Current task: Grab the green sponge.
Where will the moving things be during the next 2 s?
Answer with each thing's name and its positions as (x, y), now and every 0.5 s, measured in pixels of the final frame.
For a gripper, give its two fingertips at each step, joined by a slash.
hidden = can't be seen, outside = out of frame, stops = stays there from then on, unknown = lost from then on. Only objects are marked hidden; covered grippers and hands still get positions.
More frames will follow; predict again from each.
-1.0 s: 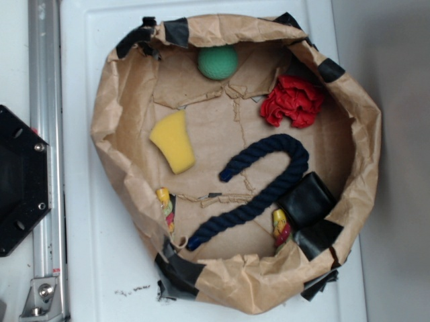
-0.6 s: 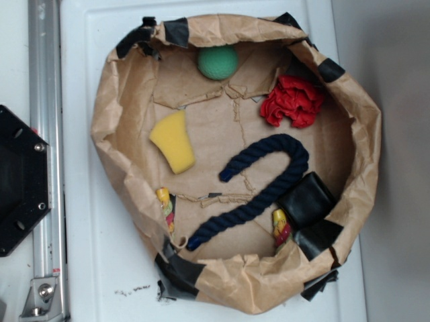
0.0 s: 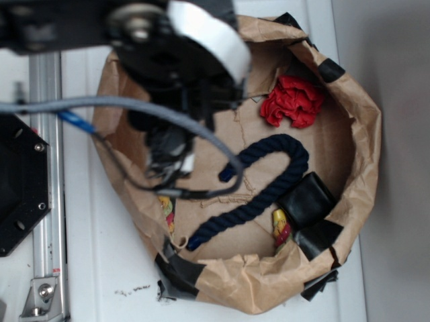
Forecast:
robot's right gripper: (194, 66)/(184, 149) (211, 105)/(187, 171) (197, 102)/(173, 160) (206, 101)/(177, 151) (203, 112)/(181, 149)

